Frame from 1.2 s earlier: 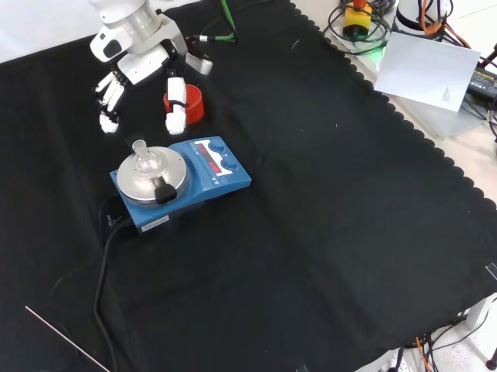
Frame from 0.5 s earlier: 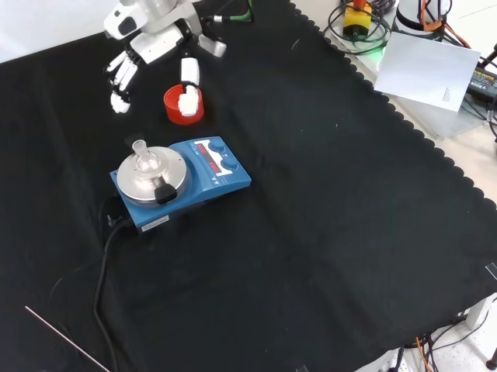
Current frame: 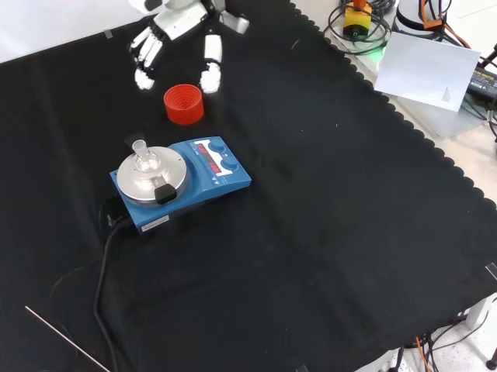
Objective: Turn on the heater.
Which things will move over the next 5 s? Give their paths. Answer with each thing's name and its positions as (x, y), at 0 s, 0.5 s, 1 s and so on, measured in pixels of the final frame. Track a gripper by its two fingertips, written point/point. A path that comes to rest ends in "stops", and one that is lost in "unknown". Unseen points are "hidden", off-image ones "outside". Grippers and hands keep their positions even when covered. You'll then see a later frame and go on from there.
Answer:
white robot gripper: (145, 85)/(210, 89) (180, 69)/(240, 72) (208, 74)/(263, 70) (228, 79)/(275, 67) (239, 92)/(274, 70) (240, 108)/(270, 81) (237, 123)/(267, 94) (235, 137)/(263, 107) (228, 143)/(256, 113) (228, 146)/(255, 117) (230, 150)/(256, 119)

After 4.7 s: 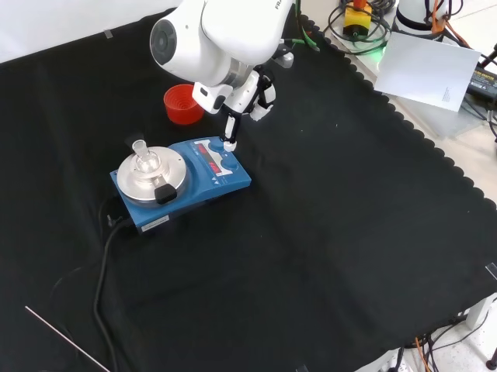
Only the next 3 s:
white robot gripper: (229, 148)/(256, 118) (230, 151)/(256, 120) (230, 154)/(256, 123) (231, 157)/(256, 126) stops

